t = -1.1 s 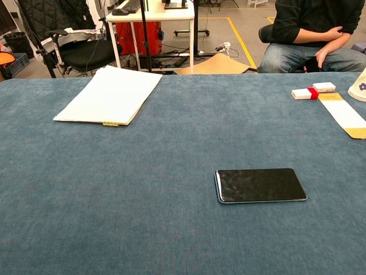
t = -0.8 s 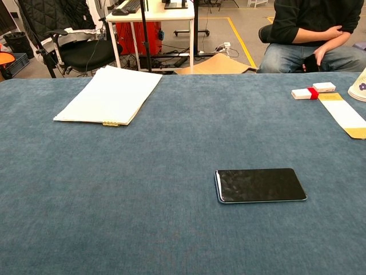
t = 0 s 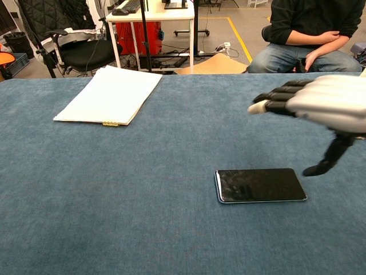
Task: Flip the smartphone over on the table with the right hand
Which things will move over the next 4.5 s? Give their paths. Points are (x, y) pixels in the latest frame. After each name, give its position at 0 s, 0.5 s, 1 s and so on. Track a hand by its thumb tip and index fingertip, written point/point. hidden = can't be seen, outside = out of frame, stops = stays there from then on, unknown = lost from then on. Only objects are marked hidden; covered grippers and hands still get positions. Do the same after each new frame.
light blue smartphone: (260, 186) (260, 186) (261, 187) (256, 185) (239, 168) (225, 137) (216, 148) (219, 169) (228, 186) (228, 186)
black smartphone: (303, 65) (305, 61) (325, 51) (331, 40) (341, 19) (342, 8) (343, 8) (343, 9) (342, 8) (341, 4)
robot hand: (304, 173)/(249, 110) (261, 205)/(211, 158) (263, 210)/(220, 169) (257, 205)/(223, 166) (239, 179)/(216, 147) (222, 131)/(214, 119) (216, 131)/(208, 133) (222, 141)/(216, 130) (265, 130)/(257, 93) (340, 111)/(321, 39)
human hand on the left: (339, 32)/(339, 37) (336, 33)/(337, 37) (314, 45)/(312, 51) (315, 52)/(313, 58) (312, 60)/(312, 65) (311, 66)/(310, 70) (311, 67)/(309, 71) (310, 68)/(307, 72) stops
human hand on the right: (307, 70)/(296, 70) (312, 61)/(298, 64) (325, 49)/(315, 52) (329, 40)/(319, 41) (341, 22)/(326, 18) (344, 12)/(326, 9) (346, 11)/(327, 8) (346, 12)/(327, 9) (345, 11)/(327, 8) (344, 8)/(327, 5)

